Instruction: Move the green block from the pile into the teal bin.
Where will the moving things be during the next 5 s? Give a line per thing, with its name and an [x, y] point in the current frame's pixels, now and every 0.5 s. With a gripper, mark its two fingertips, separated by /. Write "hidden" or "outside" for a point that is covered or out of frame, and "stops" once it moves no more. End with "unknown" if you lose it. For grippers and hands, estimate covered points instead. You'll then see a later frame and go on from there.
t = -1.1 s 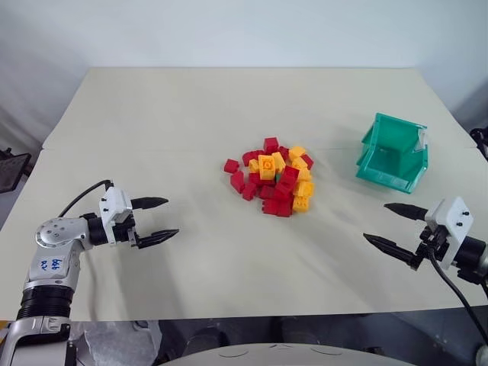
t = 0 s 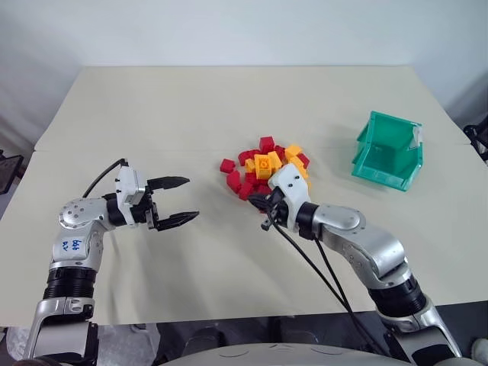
green block: hidden hidden [276, 179] [278, 179] [280, 179] [282, 180] [282, 179] [278, 178] [275, 177] [284, 165] [345, 140]
red block: hidden hidden [297, 153] [299, 153] [301, 153] [304, 154] [304, 153] hidden hidden hidden [306, 145]
wide yellow block: [302, 188] hidden [314, 181] [318, 182] [323, 183] [325, 184] [326, 184] [322, 184] [318, 183] [319, 182] [327, 183]
left gripper: [190, 180]/[200, 213] [192, 179]/[202, 212] [193, 178]/[203, 211] [195, 177]/[205, 210] [196, 176]/[206, 209] [194, 173]/[204, 205] [194, 174]/[203, 207] [190, 179]/[199, 213] [189, 179]/[199, 213] [198, 175]/[209, 210] [239, 164]/[249, 199]
right gripper: [249, 196]/[248, 199] [283, 173]/[281, 177] [303, 164]/[301, 168] [300, 171]/[298, 175] [297, 178]/[294, 182] [366, 184]/[348, 211] [314, 169]/[301, 197] [278, 163]/[273, 188] [274, 163]/[269, 188] [287, 156]/[281, 173] [346, 136]/[337, 149]

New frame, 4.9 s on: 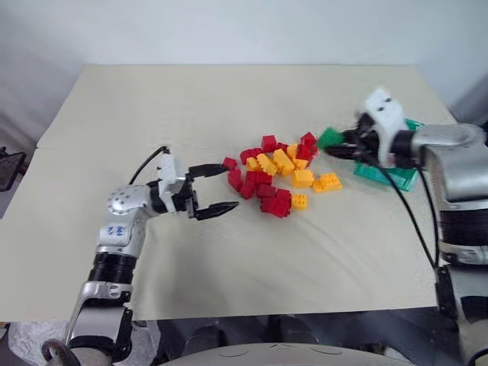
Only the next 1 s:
green block: [330, 140] [402, 140] [386, 159]
left gripper: [230, 168]/[239, 203] [278, 148]/[287, 184] [266, 146]/[278, 178]
right gripper: [332, 136]/[323, 149] [403, 136]/[393, 147] [397, 132]/[372, 147]

